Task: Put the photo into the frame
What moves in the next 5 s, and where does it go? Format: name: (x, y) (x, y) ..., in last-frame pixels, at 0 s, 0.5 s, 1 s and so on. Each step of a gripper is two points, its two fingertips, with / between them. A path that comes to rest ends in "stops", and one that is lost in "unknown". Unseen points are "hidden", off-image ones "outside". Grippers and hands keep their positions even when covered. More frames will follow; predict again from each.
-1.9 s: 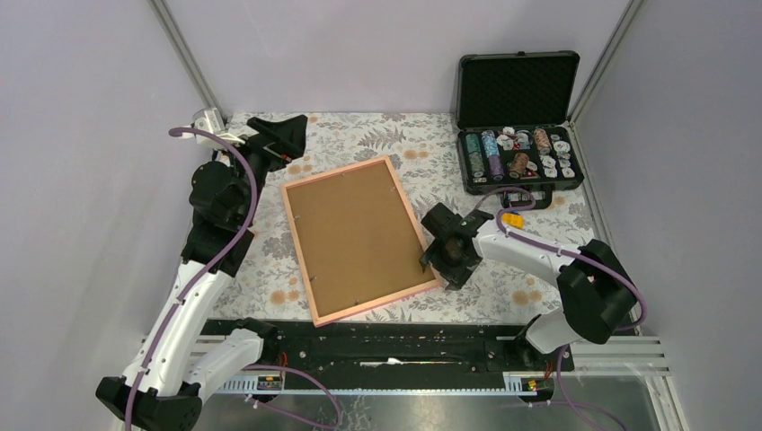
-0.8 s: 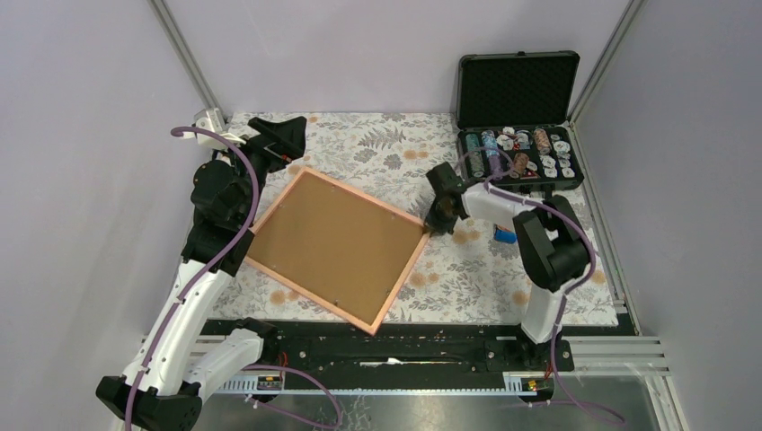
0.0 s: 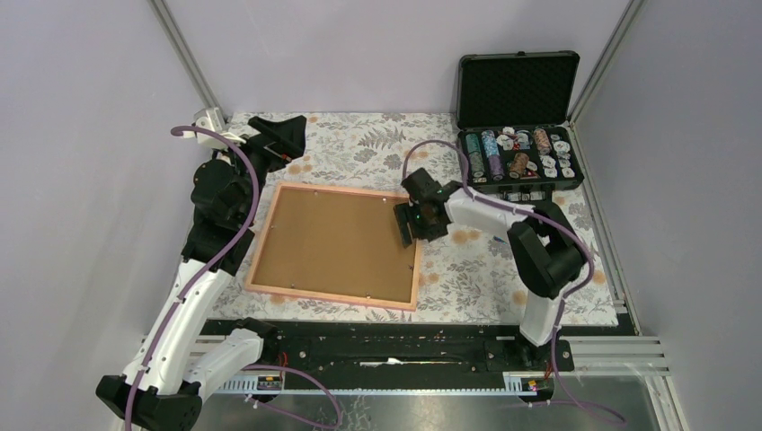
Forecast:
pink picture frame: (341, 242) (341, 242) (341, 242) (341, 239) (341, 234) (370, 220) (393, 210) (399, 206) (397, 206) (383, 207) (367, 213)
robot's left gripper: (274, 129)/(302, 116) (285, 130)/(313, 117) (275, 126)/(304, 113) (279, 127)/(309, 114) (280, 127)/(309, 114) (292, 131)/(319, 117) (325, 229)/(342, 211) (354, 241)/(364, 223) (360, 233)/(363, 228) (347, 231)/(350, 226) (329, 233)/(333, 227)
robot's right gripper: (406, 244)/(428, 239) (392, 267)/(413, 252) (371, 312)/(378, 294) (368, 302)/(370, 296) (367, 300)/(376, 282) (370, 288)/(370, 288) (385, 261)/(386, 261) (379, 255)/(379, 255) (377, 255)/(378, 254) (372, 303)/(384, 268) (381, 302)/(388, 267)

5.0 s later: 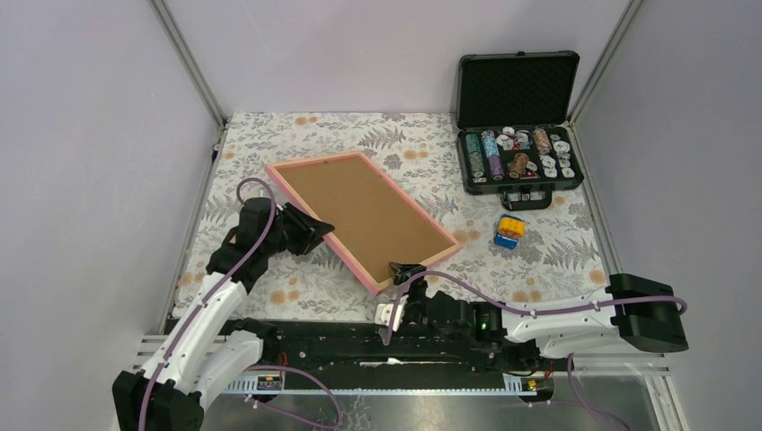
pink picture frame: (366, 213) (359, 216) (352, 215) (357, 196) (363, 170) (327, 164) (297, 168) (288, 172) (288, 177) stops
robot's left gripper: (328, 233)/(332, 226) (321, 233)/(324, 227) (318, 232)/(321, 225) (302, 209)/(317, 186) (296, 198)/(315, 183) (312, 175)/(331, 160) (280, 102)/(301, 91) (256, 112)/(281, 96) (263, 112)/(289, 96) (260, 113)/(286, 96) (253, 113)/(278, 98)
robot's right gripper: (381, 299)/(388, 265) (375, 291)/(385, 260) (374, 276)/(378, 267) (378, 251)/(383, 242) (385, 206)/(392, 200) (367, 191)/(372, 188) (342, 180)/(346, 181) (337, 185)/(341, 188) (338, 192)/(342, 197) (340, 188)/(361, 200) (385, 220)/(413, 219)

